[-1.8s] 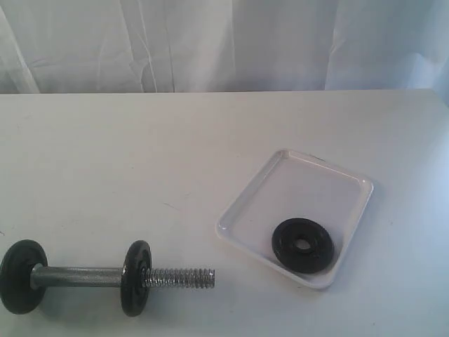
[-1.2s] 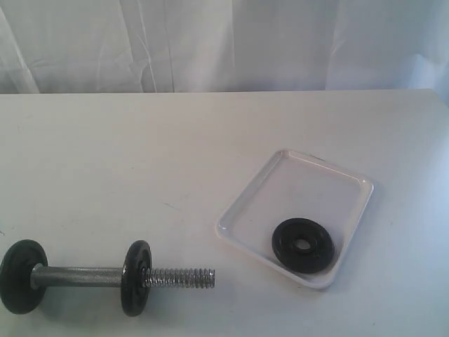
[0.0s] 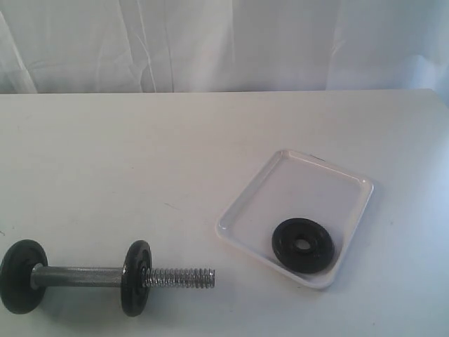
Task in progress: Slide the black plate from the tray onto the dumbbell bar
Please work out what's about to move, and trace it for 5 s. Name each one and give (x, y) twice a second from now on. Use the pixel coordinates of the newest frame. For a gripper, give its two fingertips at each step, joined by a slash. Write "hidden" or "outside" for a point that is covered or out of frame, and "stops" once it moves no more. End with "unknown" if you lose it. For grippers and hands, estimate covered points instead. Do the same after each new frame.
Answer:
robot's left gripper: outside outside outside outside (63, 235)/(64, 239) (72, 232)/(73, 235) (76, 217)/(83, 285) (79, 227)/(92, 289) (74, 254)/(86, 304) (88, 254)/(79, 317) (97, 244)/(88, 307)

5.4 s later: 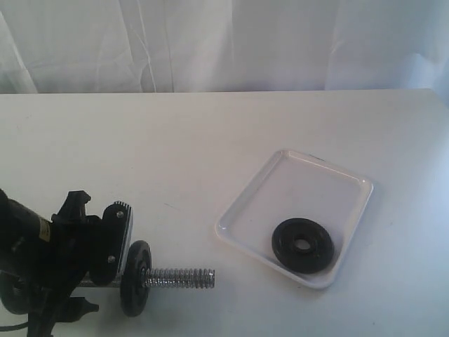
robot's left gripper: (101, 251)/(93, 312) (103, 258)/(95, 318) (102, 258)/(97, 318) (103, 262)/(99, 321) (100, 261)/(95, 318) (100, 272)/(96, 315) (100, 276)/(98, 303) (94, 272)/(93, 299) (92, 272)/(95, 299) (93, 272)/(96, 298) (94, 269)/(97, 295)

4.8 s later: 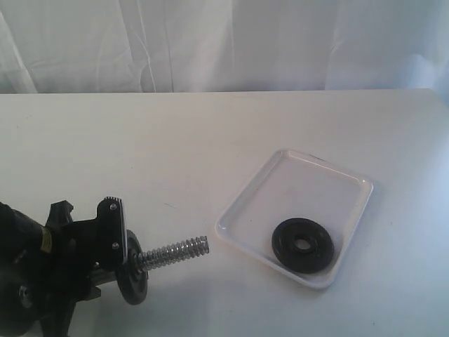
dumbbell with threaded bar: (87, 275) (89, 271) (90, 265) stops
robot's left gripper: (93, 271)/(96, 297) (94, 266)/(98, 291) stops
robot's right gripper: outside outside outside (424, 174)/(424, 174) (308, 193)/(308, 193) (273, 226)/(332, 203) (273, 245)/(330, 221) (273, 243)/(329, 218) (276, 261)/(330, 235) (274, 263)/(328, 238) (274, 272)/(328, 248)

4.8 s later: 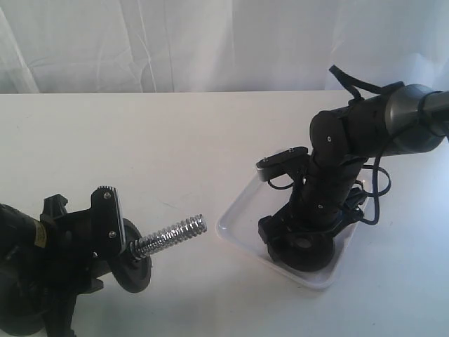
black weight plate: (302, 244) (302, 244) (302, 244) (301, 242) (293, 234) (278, 219) (259, 200) (250, 188) (236, 187) (220, 192) (216, 186)
robot's left gripper: (94, 263)/(99, 289) (94, 263)/(99, 289) (94, 263)/(99, 289) (93, 263)/(98, 289) (92, 264)/(98, 289) (91, 265)/(99, 289) (91, 265)/(99, 289) (92, 264)/(100, 288) (93, 262)/(100, 286) (92, 256)/(100, 280) (92, 256)/(101, 280)
robot's right gripper: (274, 269)/(328, 245) (277, 273)/(329, 250) (278, 271)/(329, 249) (273, 267)/(326, 248) (264, 241)/(319, 224) (247, 237)/(300, 220) (229, 204)/(274, 204) (231, 176)/(264, 196) (212, 176)/(247, 201) (194, 180)/(230, 203) (191, 173)/(226, 198)

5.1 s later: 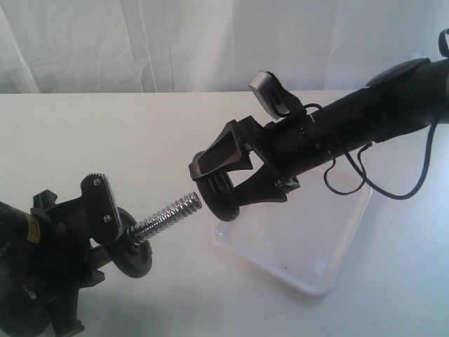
black weight plate: (216, 187) (208, 191) (199, 197) (195, 198) (190, 199) (183, 206) (171, 215) (158, 227) (152, 232) (149, 234) (132, 243)
dumbbell with threaded bar: (91, 260) (91, 260) (91, 260) (87, 260) (83, 260) (83, 263) (83, 265) (82, 268) (82, 269) stops
robot's left gripper: (92, 256)/(101, 280) (92, 256)/(101, 280) (92, 256)/(100, 280) (90, 259)/(98, 283) (87, 255)/(95, 279) (86, 256)/(94, 281) (86, 257)/(94, 282) (85, 258)/(93, 283) (85, 259)/(92, 285) (85, 259)/(92, 285) (85, 255)/(93, 280)
robot's right gripper: (190, 173)/(225, 199) (182, 176)/(217, 205) (170, 185)/(207, 212) (167, 189)/(205, 214) (164, 186)/(200, 212) (152, 195)/(191, 219) (136, 210)/(179, 229) (123, 223)/(170, 236) (115, 231)/(164, 241) (115, 231)/(164, 240) (100, 257)/(151, 266)

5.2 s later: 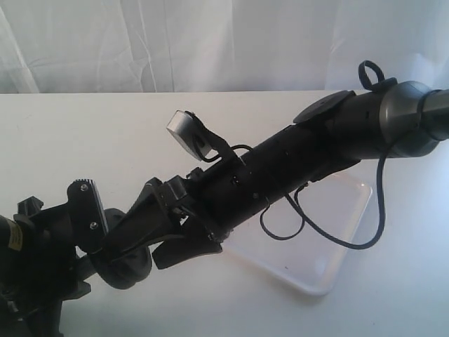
black weight plate: (126, 246) (126, 248) (127, 247) (126, 243) (126, 239) (134, 245) (143, 248) (147, 244) (149, 240) (146, 242) (145, 242)
dumbbell with threaded bar: (79, 271) (79, 272) (79, 272) (79, 271) (81, 270) (89, 272) (94, 275) (95, 273) (94, 270) stops
robot's left gripper: (79, 264)/(87, 289) (77, 266)/(85, 292) (77, 266)/(85, 291) (76, 267)/(86, 291) (76, 267)/(88, 289) (83, 271)/(95, 292) (92, 273)/(105, 292) (99, 269)/(113, 288) (100, 264)/(116, 285) (99, 262)/(118, 285) (90, 270)/(112, 301)
robot's right gripper: (98, 255)/(150, 265) (116, 273)/(161, 272) (177, 291)/(178, 291) (214, 254)/(214, 254) (298, 158)/(298, 158) (305, 152)/(305, 152) stops

